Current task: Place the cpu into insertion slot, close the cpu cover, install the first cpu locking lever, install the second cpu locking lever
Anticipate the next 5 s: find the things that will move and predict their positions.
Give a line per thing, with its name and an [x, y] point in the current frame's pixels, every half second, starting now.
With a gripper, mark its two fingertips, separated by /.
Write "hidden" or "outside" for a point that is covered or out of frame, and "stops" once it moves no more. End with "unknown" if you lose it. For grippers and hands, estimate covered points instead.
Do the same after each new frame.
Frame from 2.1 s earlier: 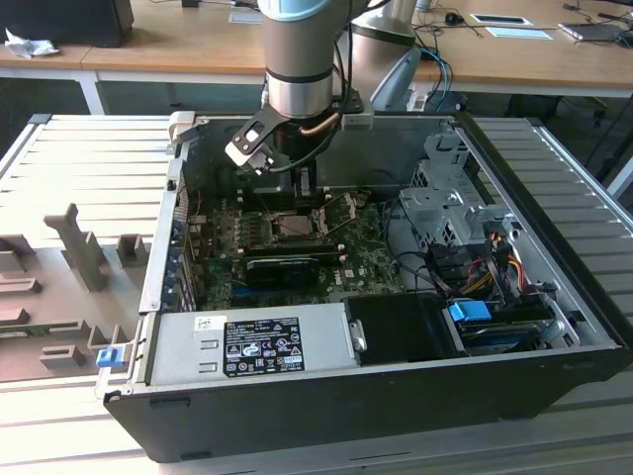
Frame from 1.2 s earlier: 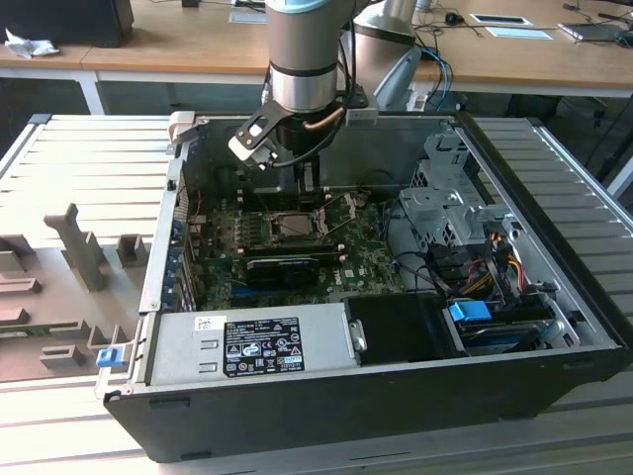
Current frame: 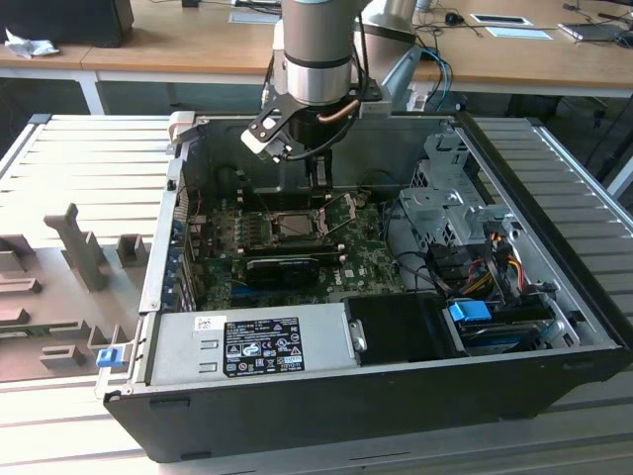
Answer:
metal cpu cover: [337, 214] [337, 214] [337, 214] [337, 214] [337, 214] [337, 214] [337, 214] [335, 213] [332, 212] [323, 211] [310, 216]
gripper: [318, 212]/[318, 212] [326, 211]/[326, 211] [329, 206]/[329, 206] [339, 205]/[339, 205] [349, 206]/[349, 205] [356, 206]/[356, 206] [367, 207]/[367, 207] [370, 211]/[369, 211] [358, 212]/[358, 212] [337, 213]/[337, 213] [326, 215]/[326, 214]

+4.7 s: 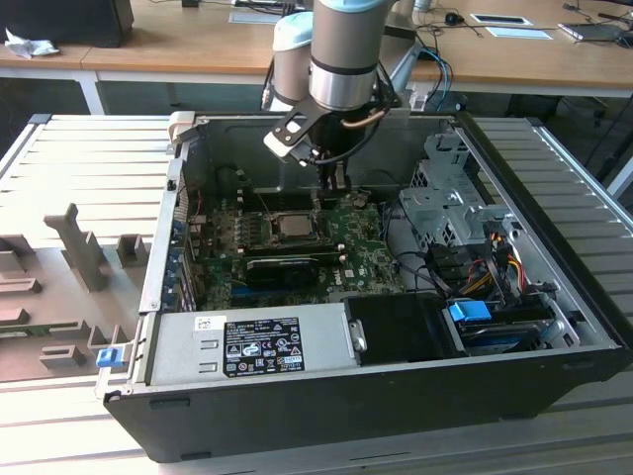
metal cpu cover: [318, 211] [305, 219] [298, 225] stops
gripper: [331, 214]/[331, 213] [325, 216]/[325, 215] [322, 219]/[322, 219] stops

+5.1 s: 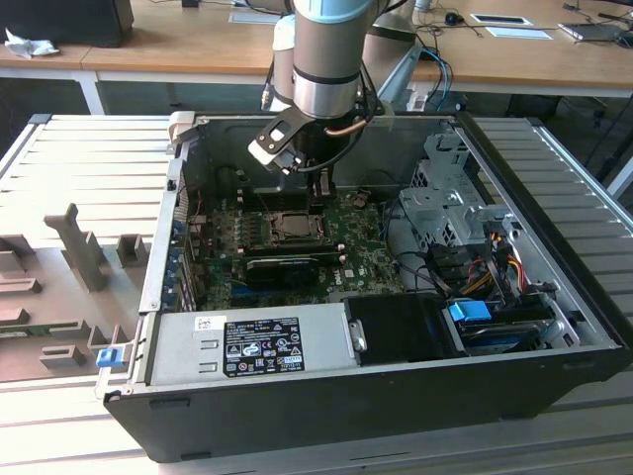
gripper: [317, 220]/[317, 219] [313, 220]/[313, 220] [308, 220]/[307, 220] [303, 221]/[303, 220] [299, 221]/[299, 220] [298, 220]/[298, 220] [299, 215]/[299, 215] [299, 212]/[299, 211] [299, 205]/[299, 204] [299, 199]/[299, 199] [299, 199]/[299, 199]

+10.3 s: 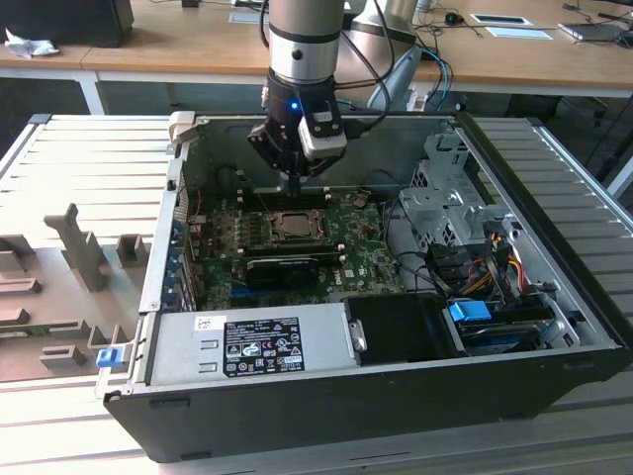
gripper: [295, 200]/[295, 200] [295, 201]/[295, 200] [295, 201]/[295, 201] [295, 201]/[294, 201] [296, 200]/[295, 200] [296, 196]/[296, 196] [295, 197]/[295, 197] [286, 198]/[286, 198] [273, 200]/[273, 200] [261, 202]/[260, 202] [247, 204]/[246, 204]

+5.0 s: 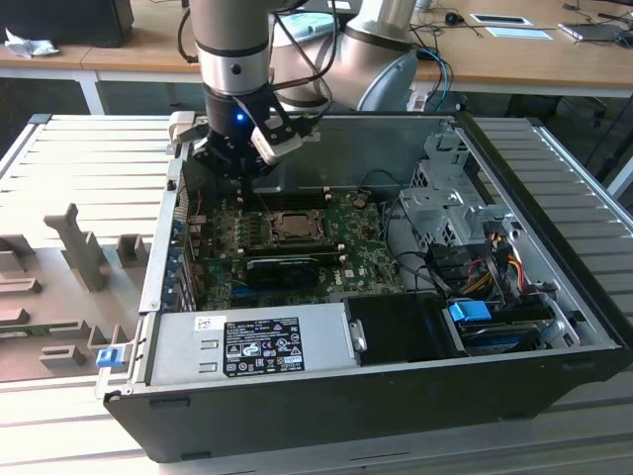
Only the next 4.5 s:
metal cpu locking lever: [262, 202] [262, 202] [262, 202] [262, 202] [262, 202] [264, 201] [269, 200] [275, 198] [286, 201] [290, 203]
gripper: [247, 204]/[246, 204] [244, 204]/[243, 204] [243, 200]/[243, 200] [243, 196]/[243, 196] [246, 195]/[246, 196] [250, 195]/[250, 195] [256, 195]/[255, 195] [263, 195]/[262, 195] [282, 194]/[282, 195] [286, 193]/[285, 193]

